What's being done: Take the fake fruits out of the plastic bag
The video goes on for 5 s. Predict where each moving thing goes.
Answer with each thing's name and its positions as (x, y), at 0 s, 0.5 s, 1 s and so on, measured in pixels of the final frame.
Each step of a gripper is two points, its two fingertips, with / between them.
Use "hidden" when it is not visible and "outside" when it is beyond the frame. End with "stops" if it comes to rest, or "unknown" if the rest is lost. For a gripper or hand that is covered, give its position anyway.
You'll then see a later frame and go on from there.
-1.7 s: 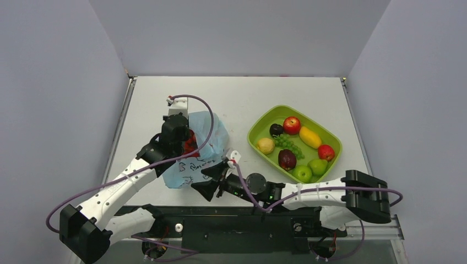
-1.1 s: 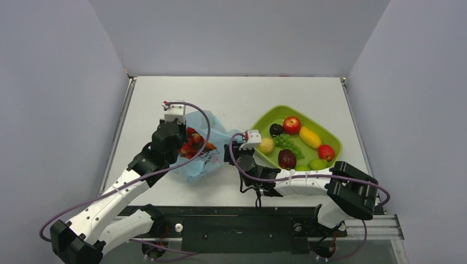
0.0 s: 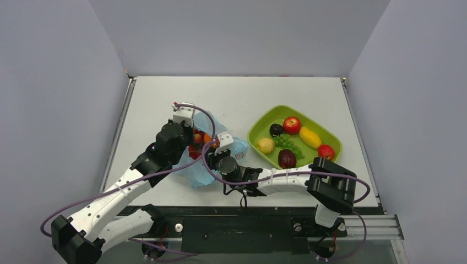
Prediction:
light blue plastic bag: (207, 151) (208, 152) (209, 152) (211, 152) (209, 152) (211, 151) (212, 151) (210, 154) (209, 159) (209, 161) (207, 162)
bunch of red lychees: (198, 144) (201, 145) (202, 146) (205, 149) (204, 150) (204, 150) (204, 149) (205, 149) (206, 151) (208, 153) (209, 155)
orange: (209, 141) (211, 139) (211, 137) (210, 139) hidden hidden (212, 139) (212, 141) (216, 141) (219, 138) (222, 136)
robot's left gripper: (191, 124)/(191, 124) (196, 126)/(196, 126) (199, 127)/(199, 127) (203, 130)/(203, 130) (204, 130)/(204, 130) (203, 130)/(203, 130) (200, 129)/(200, 129) (194, 135)/(199, 135) (190, 164)/(197, 161) (193, 185)/(202, 183) (193, 186)/(194, 186)
robot's right gripper: (205, 151)/(208, 150) (205, 141)/(215, 139) (206, 137)/(220, 136) (210, 142)/(223, 141) (209, 140)/(221, 140) (217, 140)/(217, 140) (215, 140)/(215, 140) (190, 178)/(193, 177) (199, 166)/(202, 165) (203, 164)/(209, 162) (197, 162)/(203, 160)

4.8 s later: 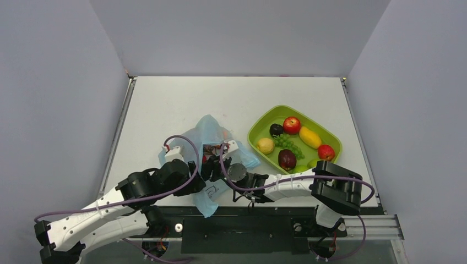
light blue plastic bag: (209, 163) (204, 162) (202, 162) (201, 160) (196, 159) (193, 158) (195, 158) (199, 157) (200, 155) (202, 153) (205, 151)
bunch of red lychees: (209, 155) hidden (199, 160) (196, 161) hidden hidden hidden (199, 158) (201, 155) (216, 145) (244, 136)
orange: (222, 136) (222, 136) (222, 136) hidden (217, 135) (217, 135) (217, 135) hidden (211, 144) hidden (224, 138)
robot's left gripper: (192, 187)/(203, 185) (181, 188)/(181, 188) (178, 185)/(178, 185) (176, 181)/(176, 181) (179, 181)/(179, 181) (178, 181)/(178, 181) (179, 181)/(179, 181) (178, 179)/(178, 179) (178, 172)/(178, 172) stops
robot's right gripper: (197, 164)/(203, 162) (196, 159)/(207, 154) (198, 160)/(207, 156) (191, 155)/(202, 151) (191, 158)/(200, 155) (190, 157)/(200, 154) (198, 155)/(203, 153) (195, 153)/(201, 150) (195, 154)/(200, 151) (213, 146)/(218, 143) (258, 125)/(264, 124)

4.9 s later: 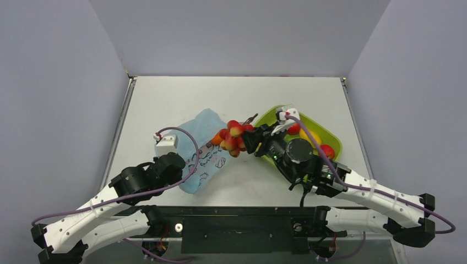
light blue plastic bag: (202, 150) (212, 152) (213, 158) (215, 159) (216, 157) (216, 157) (216, 157) (215, 157) (214, 157) (211, 159) (209, 156)
bunch of red lychees: (235, 137) (261, 133) (198, 153) (241, 120) (308, 130) (304, 144) stops
orange: (219, 139) (236, 136) hidden hidden (235, 139) (235, 139) (235, 139) (235, 139) (235, 139) (235, 139) hidden
robot's right gripper: (242, 130)/(248, 128) (244, 130)/(250, 128) (200, 145)/(204, 142) (254, 108)/(258, 107) (300, 128)/(307, 131) (289, 140)/(308, 143) (246, 138)/(265, 133) (208, 177)/(216, 168) (216, 168)/(221, 164) (212, 155)/(219, 152) (213, 145)/(224, 142)

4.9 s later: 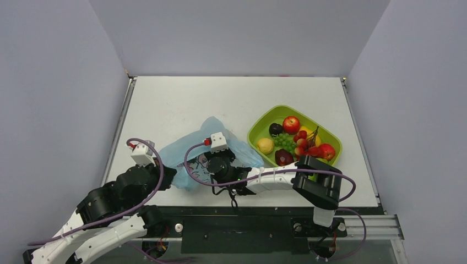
light blue plastic bag: (208, 157) (213, 154) (216, 150) (211, 142) (207, 148) (209, 151) (206, 153) (210, 155) (212, 158) (217, 156) (219, 136)
orange: hidden hidden hidden hidden hidden (204, 142) (205, 154) (213, 157) (207, 167) (242, 123) (291, 121)
dark green avocado: hidden hidden hidden hidden hidden hidden (196, 145) hidden hidden hidden (197, 130)
robot's left gripper: (176, 170)/(176, 170) (183, 172)/(183, 172) (193, 170)/(193, 170) (195, 168)/(195, 168) (187, 175)/(187, 175) (181, 175)/(181, 175) (180, 174)/(180, 174) (179, 174)/(179, 174) (179, 174)/(179, 174) (182, 169)/(182, 169) (183, 129)/(183, 129)
robot's right gripper: (214, 145)/(223, 143) (206, 142)/(225, 140) (206, 131)/(226, 132) (205, 126)/(223, 127) (208, 134)/(221, 133) (200, 147)/(213, 142) (201, 165)/(213, 158) (213, 168)/(224, 160) (199, 182)/(206, 174) (239, 126)/(251, 126) (286, 126)/(300, 131)

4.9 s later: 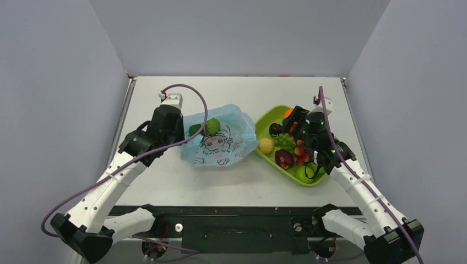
light blue plastic bag: (219, 136) (219, 135) (220, 137) (220, 137) (223, 136) (223, 139) (223, 143) (218, 151) (219, 159) (217, 163) (214, 166)
orange: (291, 118) (289, 130) (287, 135) (282, 142) (277, 145) stops
robot's left gripper: (182, 134)/(182, 134) (182, 128)/(182, 128) (182, 126)/(182, 126) (184, 127)/(184, 127) (189, 128)/(189, 128) (194, 131)/(194, 131) (196, 154)/(196, 154) (198, 171)/(198, 171) (225, 165)/(225, 165) (208, 167)/(208, 167) (197, 175)/(197, 175)
robot's right gripper: (285, 121)/(298, 126) (284, 134)/(298, 137) (281, 137)/(296, 139) (279, 138)/(300, 140) (257, 133)/(275, 129) (223, 145)/(234, 139) (211, 146)/(220, 143) (205, 148)/(215, 145) (192, 149)/(206, 144) (196, 166)/(209, 160) (187, 176)/(199, 166)

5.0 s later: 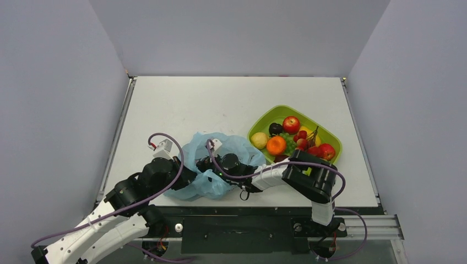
light blue plastic bag: (214, 166) (214, 168) (213, 167) (217, 160) (217, 165) (215, 166) (212, 163) (210, 160) (213, 154) (216, 161) (215, 165)
robot's left gripper: (197, 175)/(197, 175) (195, 178)/(195, 178) (193, 172)/(193, 172) (193, 159)/(193, 159) (195, 183)/(195, 183) (195, 184)/(195, 184) (198, 184)/(198, 184) (193, 178)/(193, 178) (223, 150)/(223, 150) (196, 182)/(196, 182) (185, 188)/(185, 188)
robot's right gripper: (187, 176)/(199, 167) (189, 182)/(202, 171) (196, 171)/(212, 163) (210, 158)/(227, 151) (196, 190)/(209, 177) (193, 178)/(208, 165) (186, 172)/(199, 162) (203, 158)/(203, 158) (222, 155)/(223, 154) (212, 170)/(224, 162) (209, 158)/(225, 153)

